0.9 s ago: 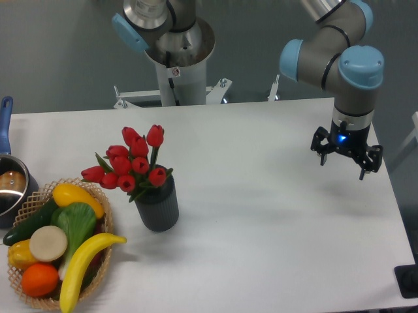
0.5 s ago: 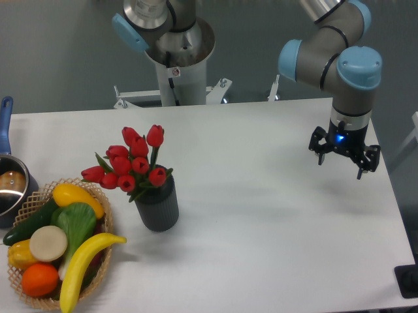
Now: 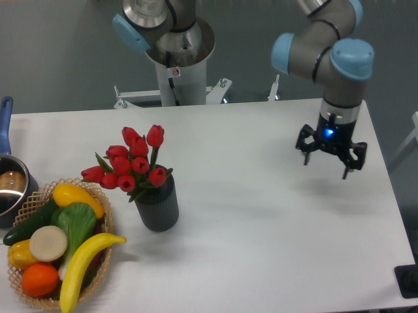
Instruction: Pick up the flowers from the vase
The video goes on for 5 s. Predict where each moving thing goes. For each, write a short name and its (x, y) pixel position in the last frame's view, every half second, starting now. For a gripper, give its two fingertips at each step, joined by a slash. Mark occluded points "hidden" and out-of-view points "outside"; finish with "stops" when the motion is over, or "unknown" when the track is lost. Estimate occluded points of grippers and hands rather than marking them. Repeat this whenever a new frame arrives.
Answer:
red tulip bouquet: (131, 165) (131, 165) (131, 165) (131, 165) (131, 165) (131, 165) (124, 163) (120, 158) (117, 148) (116, 135) (133, 126)
dark gray cylindrical vase: (157, 200) (157, 200) (157, 200) (157, 200) (157, 200) (157, 200) (155, 194) (153, 187) stops
gripper: (345, 175)/(310, 163) (285, 181)/(250, 164) (233, 169)/(200, 148) (185, 158)/(156, 134) (168, 168)/(142, 141) (154, 172)/(130, 143) (136, 165)/(133, 161) (134, 158)/(134, 158) (129, 147)/(129, 147) (130, 136)/(130, 136) (129, 120)/(129, 120)

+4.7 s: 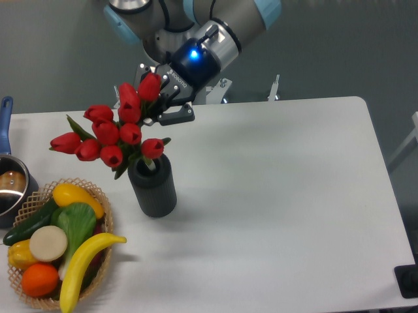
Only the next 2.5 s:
red tulip bouquet: (116, 129) (147, 124) (189, 131) (264, 174) (303, 192) (310, 197)
gripper: (129, 129)/(129, 129) (133, 113)/(133, 113) (198, 125)/(198, 125) (271, 170)/(271, 170) (305, 176)/(305, 176) (309, 183)/(309, 183)

